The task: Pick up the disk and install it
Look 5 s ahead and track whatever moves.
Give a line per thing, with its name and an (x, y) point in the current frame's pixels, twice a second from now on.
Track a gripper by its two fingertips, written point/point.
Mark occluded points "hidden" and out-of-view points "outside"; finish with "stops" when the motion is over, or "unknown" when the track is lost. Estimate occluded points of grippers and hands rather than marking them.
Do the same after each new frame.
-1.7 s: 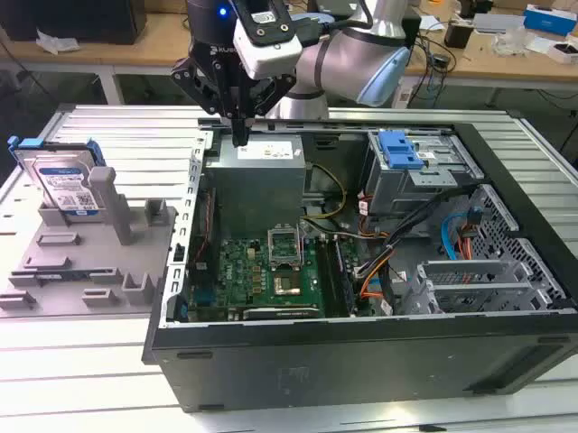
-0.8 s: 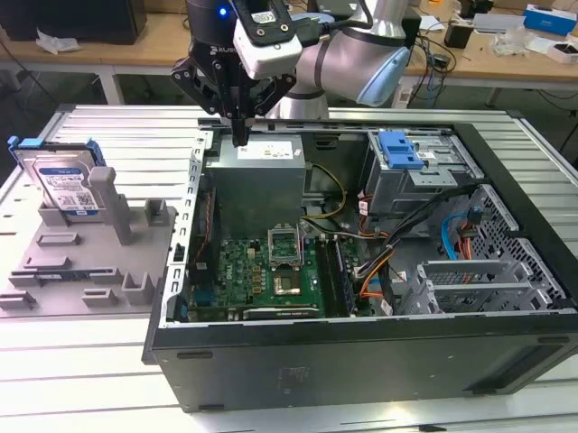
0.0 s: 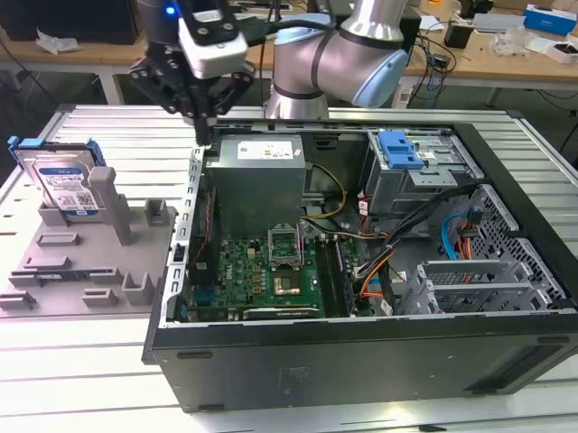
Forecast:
gripper: (201, 141)/(201, 141) (185, 140)/(185, 140) (167, 139)/(166, 139) (142, 138)/(141, 138) (116, 136)/(115, 135) (98, 134)/(98, 134) (80, 130)/(80, 130) (68, 128)/(68, 127) stops

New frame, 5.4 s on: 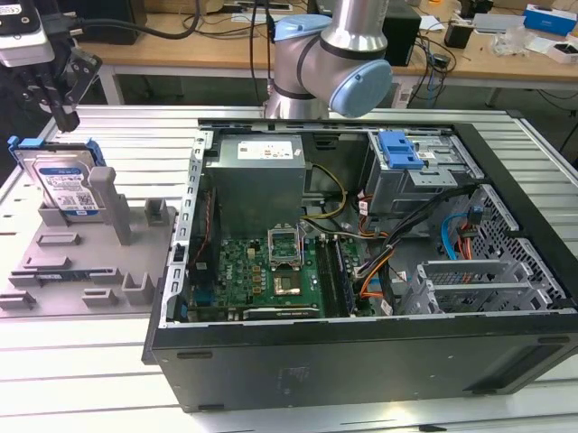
gripper: (67, 127)/(66, 127) (67, 127)/(66, 127) (66, 128)/(65, 128) (65, 128)/(64, 128) (64, 129)/(64, 129) (64, 129)/(63, 129) (63, 130)/(62, 130) (62, 130)/(62, 130) (62, 131)/(61, 131) (61, 131)/(61, 131) (67, 128)/(54, 136)

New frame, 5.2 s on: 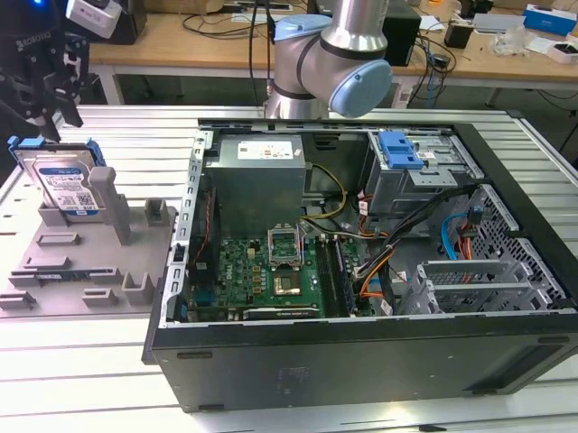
gripper: (70, 125)/(50, 138) (70, 124)/(49, 140) (69, 124)/(51, 140) (74, 124)/(58, 141) (74, 124)/(59, 141) (77, 119)/(62, 135) (74, 121)/(60, 137) (56, 117)/(41, 133) (51, 119)/(38, 134) (34, 122)/(21, 138) (34, 123)/(20, 139)

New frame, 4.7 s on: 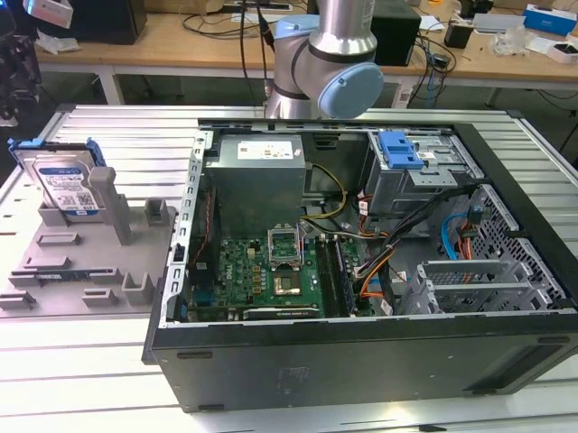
gripper: (34, 123)/(20, 139) (34, 123)/(20, 139) (34, 125)/(21, 141) (35, 129)/(22, 145) (37, 132)/(24, 148) (37, 133)/(24, 149) (36, 133)/(24, 149) (36, 133)/(23, 150) (36, 135)/(23, 151) (37, 137)/(25, 153) (38, 140)/(26, 156)

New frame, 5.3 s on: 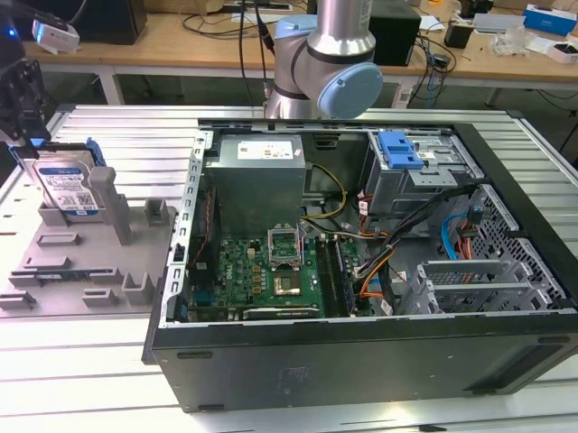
gripper: (39, 141)/(27, 157) (39, 143)/(27, 159) (39, 144)/(28, 160) (40, 145)/(29, 162) (41, 147)/(30, 163) (43, 148)/(32, 165) (43, 150)/(32, 166) (44, 151)/(33, 167) stops

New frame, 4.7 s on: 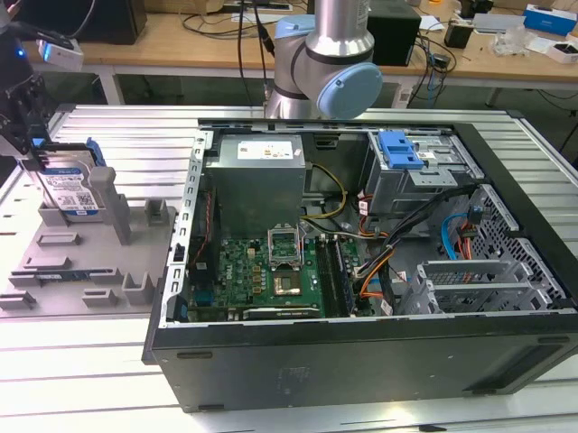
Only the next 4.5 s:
hard disk in blue caddy: (65, 180) (65, 180) (65, 180) (65, 180) (65, 180) (65, 180) (65, 180) (64, 179) (62, 173) (55, 158)
gripper: (45, 154)/(34, 170) (45, 154)/(35, 170) (44, 157)/(37, 170) (45, 157)/(37, 170) (44, 158)/(36, 171) (44, 160)/(37, 171) (44, 160)/(37, 171) (44, 160)/(37, 171) (40, 153)/(33, 164) (31, 137)/(23, 148)

